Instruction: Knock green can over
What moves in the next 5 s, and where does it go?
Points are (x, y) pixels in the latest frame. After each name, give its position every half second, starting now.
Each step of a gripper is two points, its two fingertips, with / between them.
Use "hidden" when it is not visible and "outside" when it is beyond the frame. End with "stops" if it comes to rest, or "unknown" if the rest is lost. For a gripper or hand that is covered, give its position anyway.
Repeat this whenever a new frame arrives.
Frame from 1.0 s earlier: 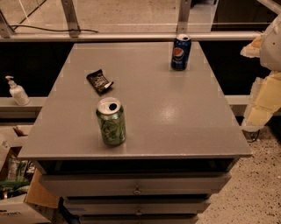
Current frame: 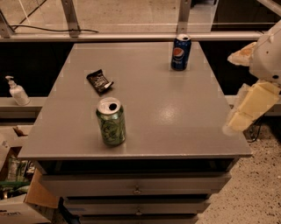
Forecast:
green can: (111, 122) (111, 122) (111, 122) (111, 122) (111, 122) (111, 122) (111, 122) (111, 122) (112, 121) (113, 112) (121, 99)
robot gripper: (230, 132)/(229, 59) (199, 146)/(198, 69) (168, 160)/(168, 79) (164, 161)/(166, 81) (151, 165)/(162, 90) (133, 162)/(152, 94) (119, 154)/(145, 95) (111, 144)/(142, 93) (104, 133)/(137, 89) (106, 119)/(142, 81) (119, 100)/(159, 71)

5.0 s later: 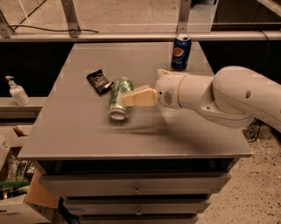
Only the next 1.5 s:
green can: (121, 99) (126, 94) (125, 93) (123, 93)
robot gripper: (119, 100)/(159, 71) (127, 96)/(168, 69) (137, 101)/(173, 69) (143, 104)/(177, 69)

